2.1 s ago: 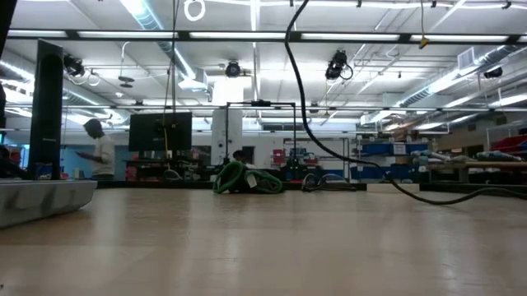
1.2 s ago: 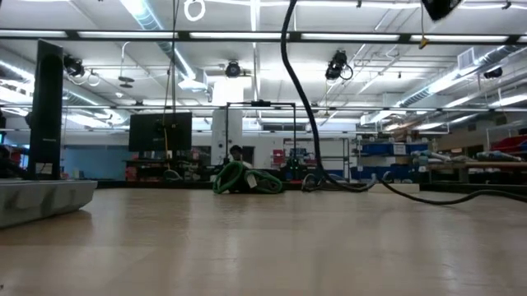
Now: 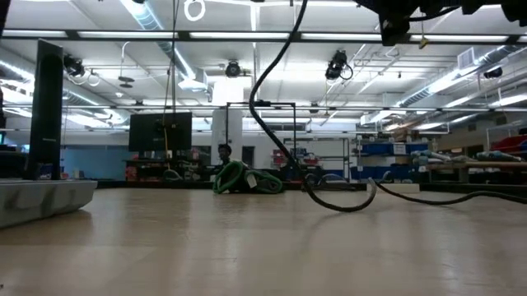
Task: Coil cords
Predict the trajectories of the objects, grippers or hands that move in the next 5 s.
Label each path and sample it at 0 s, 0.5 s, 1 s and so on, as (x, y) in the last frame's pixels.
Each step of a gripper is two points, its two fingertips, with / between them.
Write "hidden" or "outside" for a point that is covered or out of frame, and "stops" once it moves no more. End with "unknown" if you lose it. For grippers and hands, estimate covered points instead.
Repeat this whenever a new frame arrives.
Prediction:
long black cord: (317, 200) (320, 193) (330, 186) (338, 184) (336, 186) (332, 186) (348, 164) (353, 161) (347, 165) (354, 157) (368, 143)
robot's left gripper: outside outside outside outside outside outside (311, 33)/(311, 33) (307, 36)/(307, 36) (315, 2)/(315, 2) outside outside
robot's right gripper: outside outside/(319, 6) outside/(309, 3) outside/(295, 9) (300, 38)/(301, 38) (339, 51)/(339, 51) outside outside outside (297, 6)/(298, 9) (303, 2)/(305, 6)

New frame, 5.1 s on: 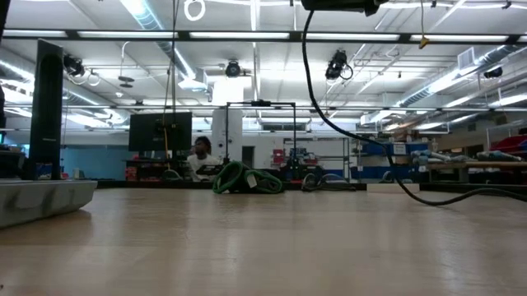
long black cord: (371, 141) (371, 141) (391, 145) (395, 143) (398, 141) (405, 141) (414, 140) (411, 140) (388, 141) (375, 142) (375, 142)
robot's left gripper: outside outside outside (311, 11)/(311, 11) (299, 27)/(299, 27) (302, 25)/(302, 25) (301, 25)/(301, 25) (295, 11)/(295, 11) (296, 10)/(296, 10) (297, 7)/(297, 7) (298, 6)/(298, 6)
robot's right gripper: (303, 2)/(305, 5) (301, 5)/(301, 5) (327, 46)/(327, 46) (354, 10)/(355, 11) outside (351, 7)/(351, 7) outside outside (346, 49)/(348, 52) (320, 84)/(322, 89) (313, 70)/(315, 80)

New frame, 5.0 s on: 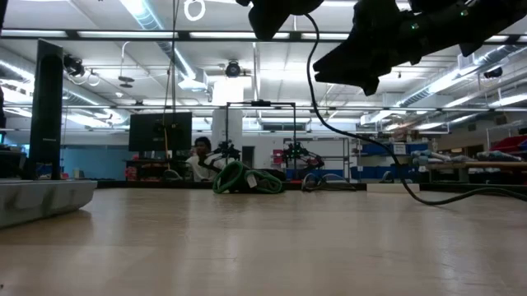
long black cord: (375, 142) (373, 141) (371, 140) (371, 140) (371, 140) (371, 140) (373, 140) (395, 132) (412, 126) (391, 132) (381, 138)
robot's left gripper: (298, 6)/(298, 6) (298, 3)/(298, 3) (298, 3)/(298, 3) (299, 2)/(299, 2) (299, 2)/(299, 2) (298, 4)/(298, 4) (298, 0)/(298, 0) (297, 1)/(297, 1) (292, 17)/(292, 17) (297, 19)/(297, 19) (309, 10)/(309, 10)
robot's right gripper: (313, 70)/(315, 80) (307, 60)/(309, 69) (305, 61)/(307, 69) (303, 53)/(305, 62) (296, 57)/(297, 65) (295, 69)/(297, 76) (296, 67)/(296, 67) (318, 54)/(318, 54) outside outside outside

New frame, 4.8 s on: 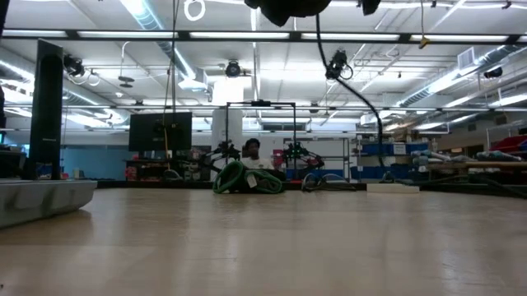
long black cord: (380, 132) (381, 148) (397, 139) (398, 131) (403, 124) (415, 110) (420, 106) (419, 107) (408, 110) (414, 111) (420, 113)
robot's left gripper: (306, 14)/(306, 14) (309, 21)/(309, 21) (305, 37)/(305, 37) (326, 29)/(326, 29) (342, 6)/(342, 6) outside outside (344, 8)/(344, 8) (344, 5)/(344, 5) outside outside
robot's right gripper: outside (303, 10)/(303, 10) outside outside outside outside outside outside outside outside outside

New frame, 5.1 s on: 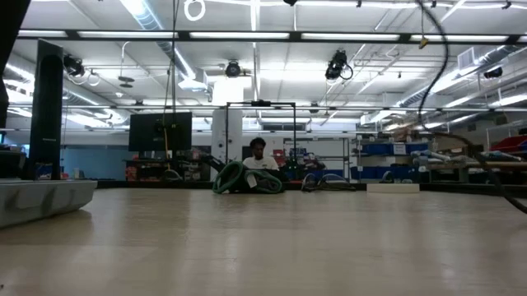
long black cord: (421, 113) hidden hidden (487, 111) (493, 131) (503, 164) (512, 197) (408, 177) (375, 149) (383, 146) (381, 149)
robot's left gripper: outside outside (324, 5)/(324, 5) outside outside outside outside outside outside outside (408, 5)/(408, 5)
robot's right gripper: outside outside outside outside outside outside outside (478, 54)/(464, 67) (441, 38)/(430, 53) (441, 27)/(429, 39) outside

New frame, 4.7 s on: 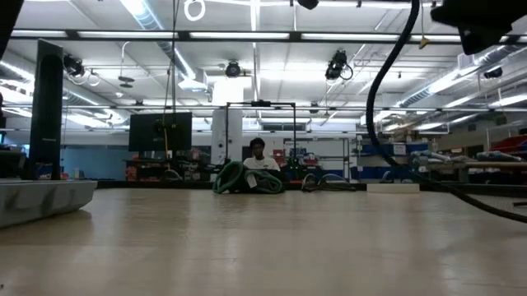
long black cord: (380, 150) (382, 148) (384, 146) (383, 145) (386, 141) (405, 127) (420, 115) (420, 111) (417, 116) (423, 115) (429, 113)
robot's left gripper: outside (404, 14)/(404, 14) (394, 26)/(395, 26) outside outside outside outside outside outside outside outside
robot's right gripper: (446, 1)/(434, 14) outside (410, 4)/(409, 5) outside (412, 26)/(412, 26) (374, 10)/(374, 10) outside outside outside outside outside/(389, 5)

